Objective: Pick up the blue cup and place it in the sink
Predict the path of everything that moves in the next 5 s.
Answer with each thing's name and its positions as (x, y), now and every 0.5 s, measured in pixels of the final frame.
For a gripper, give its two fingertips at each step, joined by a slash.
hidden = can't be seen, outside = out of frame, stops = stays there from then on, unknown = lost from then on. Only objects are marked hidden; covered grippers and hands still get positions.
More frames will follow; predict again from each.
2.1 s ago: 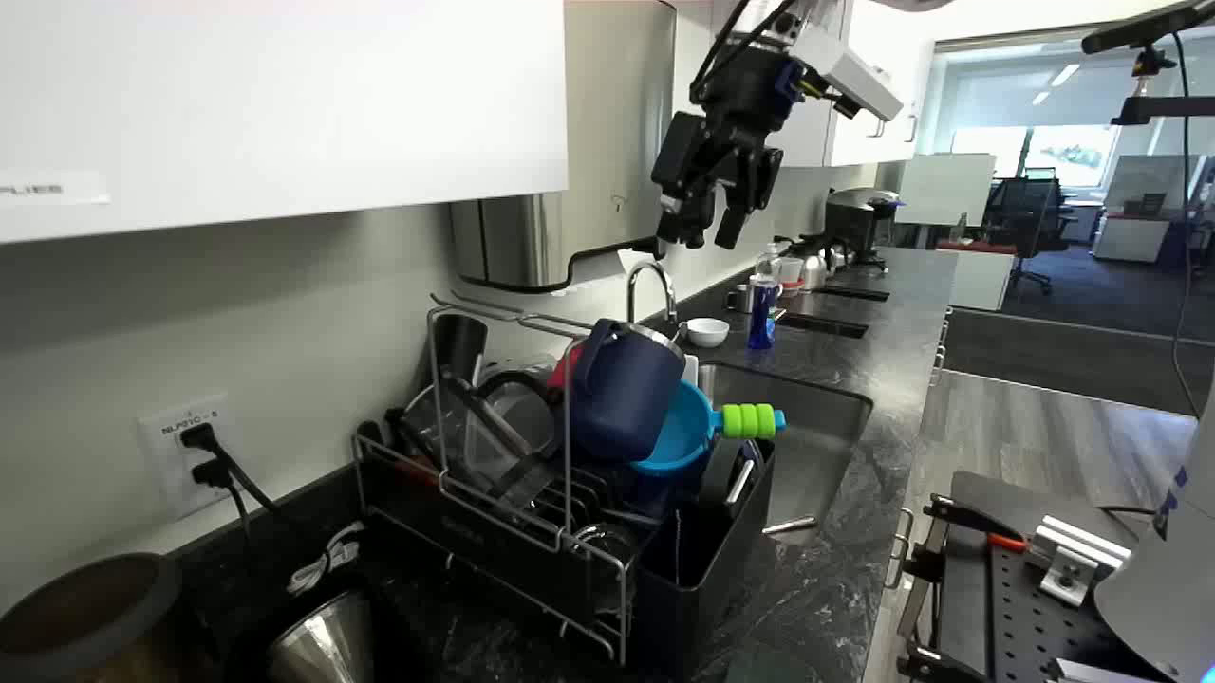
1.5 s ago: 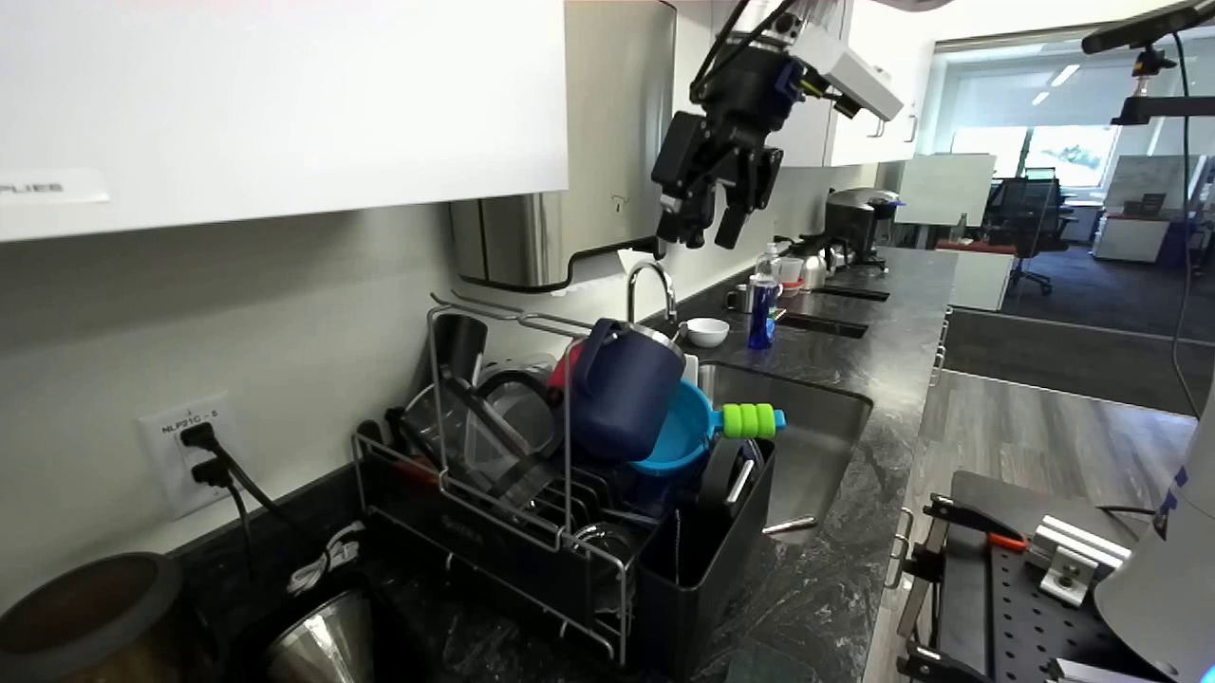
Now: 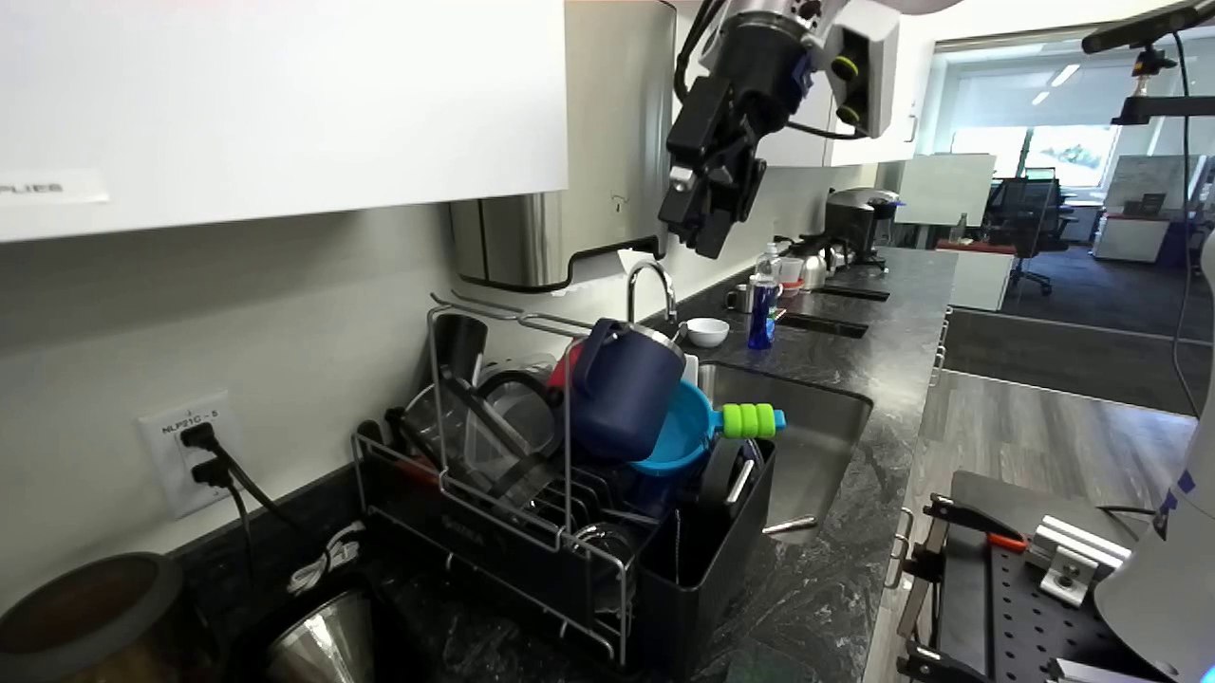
gripper: (702, 253)/(673, 226) (734, 284)/(752, 254) (735, 294)/(759, 266) (725, 269)/(779, 228) (730, 263)/(808, 240) (744, 284)/(834, 283) (724, 305)/(810, 321) (695, 350)/(775, 375) (660, 355)/(732, 384) (649, 362)/(722, 390) (648, 374)/(728, 400)

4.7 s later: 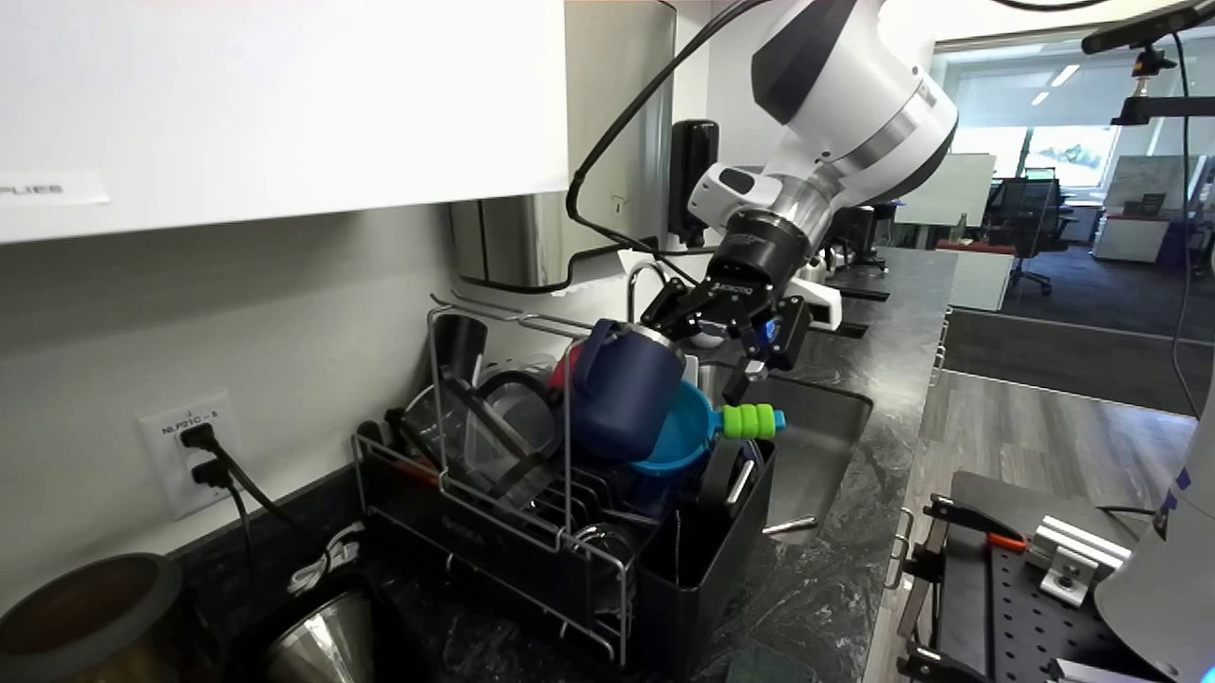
dark blue mug: (625, 391) (625, 391) (627, 391) (628, 391) (632, 383) (678, 360) (693, 307) (709, 259) (727, 245) (740, 257) (742, 267)
gripper: (650, 371)/(727, 399) (650, 377)/(722, 400) (669, 392)/(700, 402) (680, 391)/(686, 393) (686, 384)/(692, 386) (732, 359)/(740, 359) (747, 313)/(753, 314) (747, 251)/(753, 252) (759, 237)/(763, 239) (768, 256)/(772, 257) (770, 268)/(773, 269)

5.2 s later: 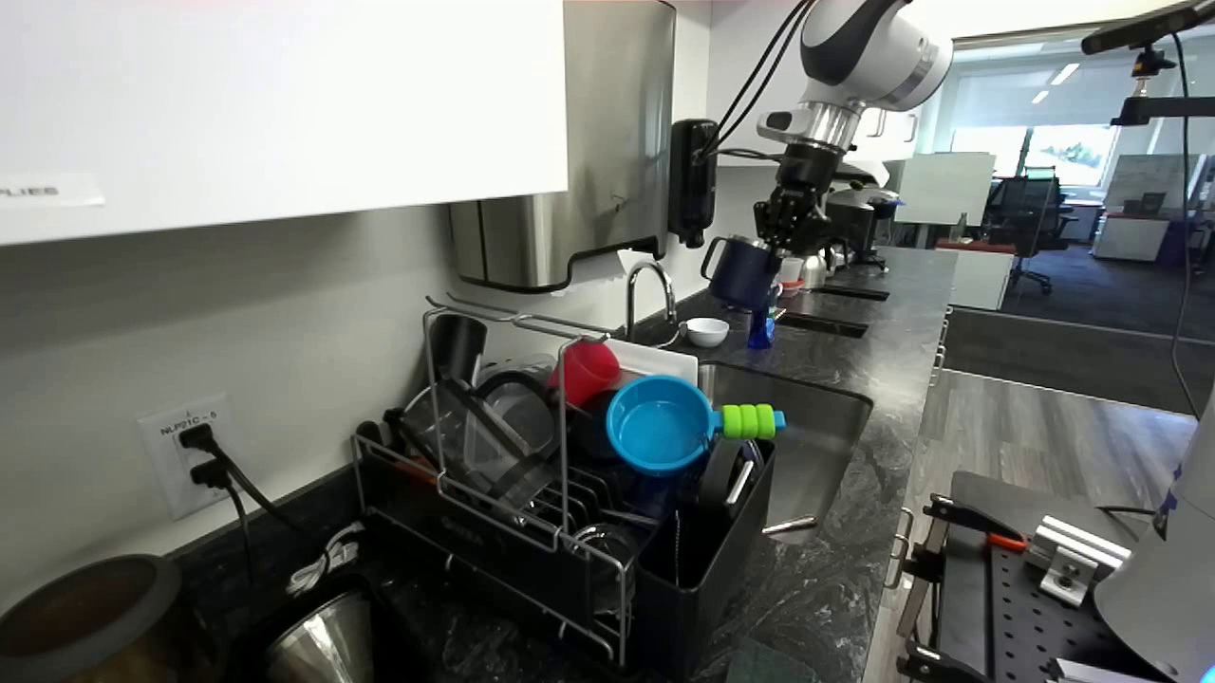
dark blue mug: (742, 271) (741, 272) (746, 288) (792, 358) (766, 349) (740, 361) (734, 368) (747, 367) (766, 369) (775, 380) (778, 394)
gripper: (767, 269)/(770, 271) (765, 268)/(768, 270) (772, 287)/(775, 288) (823, 359)/(827, 360) (793, 347)/(796, 349) (763, 363)/(766, 364) (755, 373)/(757, 374) (766, 366)/(768, 368) (786, 370)/(789, 372) (795, 381)/(797, 382) (795, 394)/(798, 396)

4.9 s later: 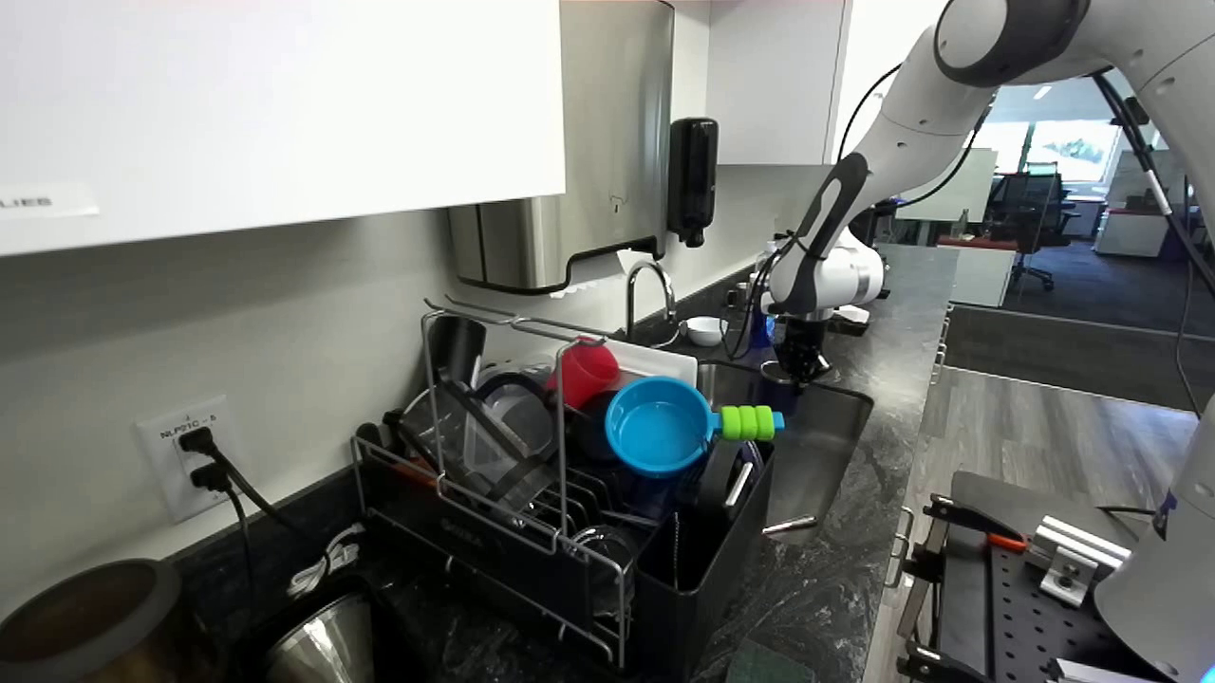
dark blue mug: (777, 389) (779, 407) (767, 429) hidden hidden hidden hidden hidden hidden hidden hidden
gripper: (794, 390)/(797, 391) (797, 408)/(800, 409) (781, 428)/(783, 430) (774, 439)/(776, 441) (770, 438)/(773, 440) (772, 435)/(775, 437) (775, 441)/(778, 442) (769, 437)/(781, 443) (742, 410)/(772, 426) (733, 361)/(765, 381) (745, 302)/(765, 328)

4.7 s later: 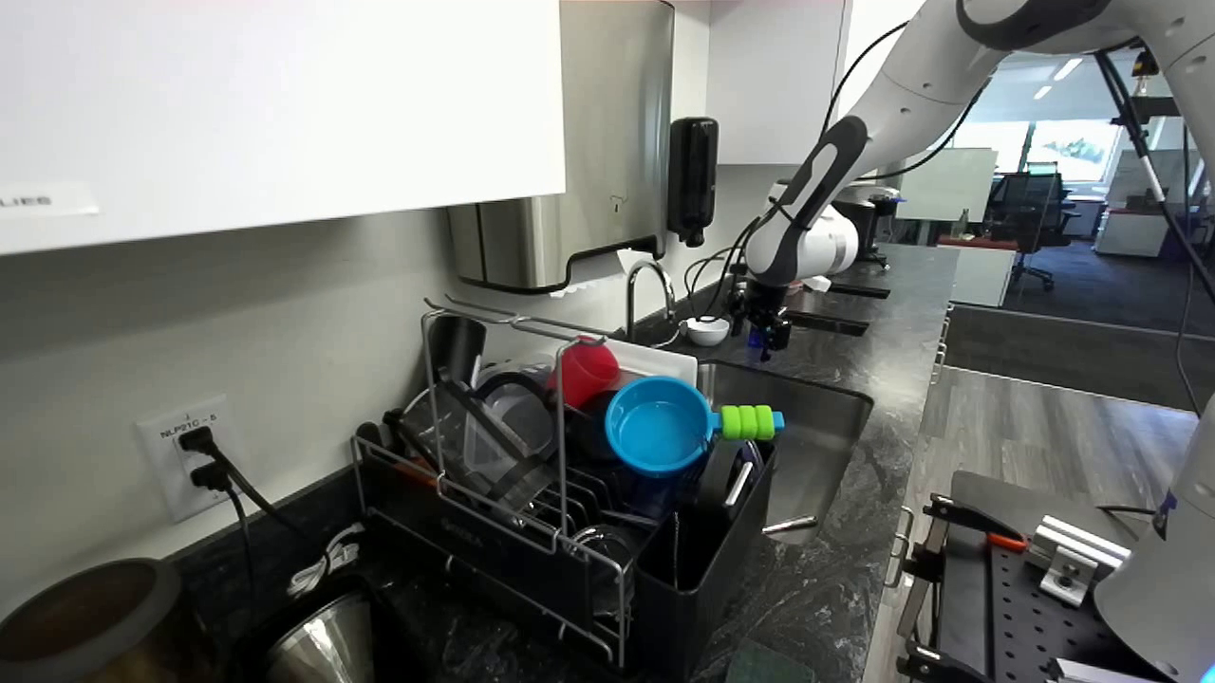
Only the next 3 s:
gripper: (736, 334)/(763, 356) (758, 282)/(772, 309) (786, 255)/(787, 286) (814, 259)/(812, 292) (836, 253)/(835, 287) (852, 254)/(849, 289) (857, 255)/(847, 294)

